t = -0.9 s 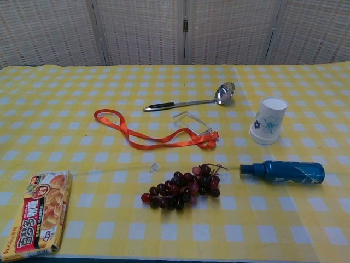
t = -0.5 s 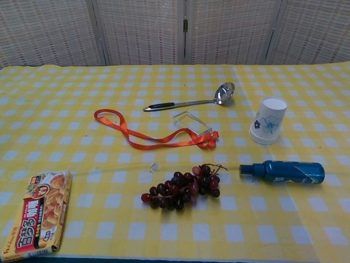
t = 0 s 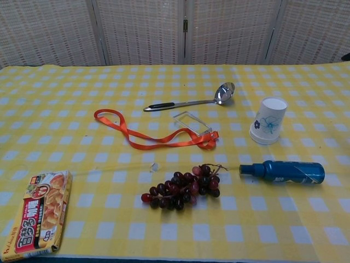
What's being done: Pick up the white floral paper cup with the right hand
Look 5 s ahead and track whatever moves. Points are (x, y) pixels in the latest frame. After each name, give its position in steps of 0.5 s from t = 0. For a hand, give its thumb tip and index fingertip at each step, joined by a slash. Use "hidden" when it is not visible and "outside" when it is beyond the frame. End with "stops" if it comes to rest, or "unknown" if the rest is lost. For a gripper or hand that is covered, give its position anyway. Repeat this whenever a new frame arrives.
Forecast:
white floral paper cup: (269, 119) (269, 119) (269, 119) (269, 119) (269, 119) (268, 117) (276, 98) (263, 85) (245, 116) (248, 122) (246, 123)
right robot hand: (349, 100)/(341, 59) (304, 117)/(281, 84) (287, 114)/(268, 90) (280, 112)/(265, 95) (278, 111)/(265, 99) (277, 110)/(265, 97) (289, 91)/(274, 76) (280, 77)/(262, 59) (256, 109)/(242, 95) (258, 116)/(245, 101) outside

